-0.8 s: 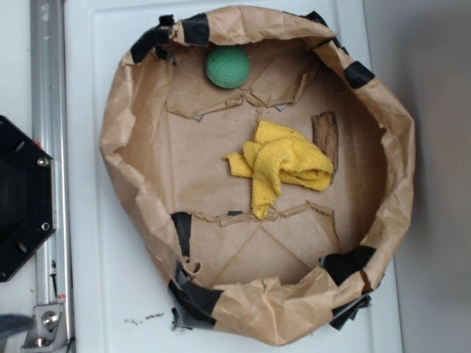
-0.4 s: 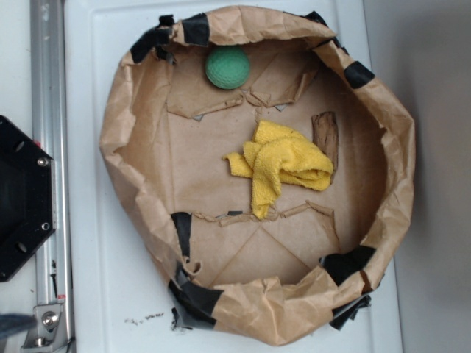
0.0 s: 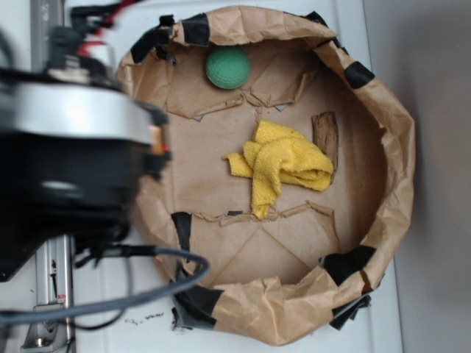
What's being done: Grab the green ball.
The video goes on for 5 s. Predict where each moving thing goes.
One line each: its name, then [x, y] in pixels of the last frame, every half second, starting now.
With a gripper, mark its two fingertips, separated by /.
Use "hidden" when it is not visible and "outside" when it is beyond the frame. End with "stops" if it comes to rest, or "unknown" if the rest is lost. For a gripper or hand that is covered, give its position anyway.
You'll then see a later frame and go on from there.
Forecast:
green ball: [227, 67] hidden hidden hidden hidden hidden hidden hidden [208, 86] hidden hidden
robot's right gripper: [97, 105]/[100, 203] [221, 96]/[187, 165] [260, 99]/[222, 169] [253, 108]/[216, 166] [250, 88]/[204, 138] [260, 69]/[213, 116] [262, 64]/[217, 109] [253, 62]/[217, 101] [248, 92]/[230, 124] [260, 137]/[256, 161] [260, 115]/[244, 158]

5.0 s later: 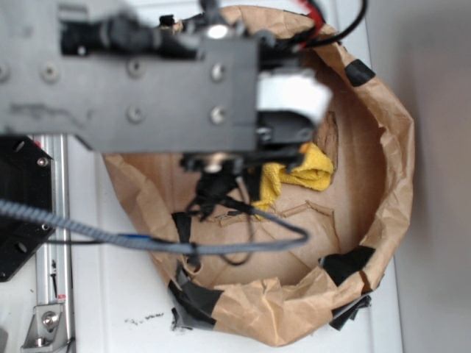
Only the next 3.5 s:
green ball: hidden hidden [225, 67] hidden hidden hidden [237, 74] [246, 105]
robot's right gripper: [260, 115]/[244, 158] [259, 84]/[217, 142] [249, 72]/[211, 125] [249, 37]/[211, 90] [252, 30]/[213, 82] [259, 25]/[225, 75] [251, 52]/[232, 87] [267, 94]/[255, 128]

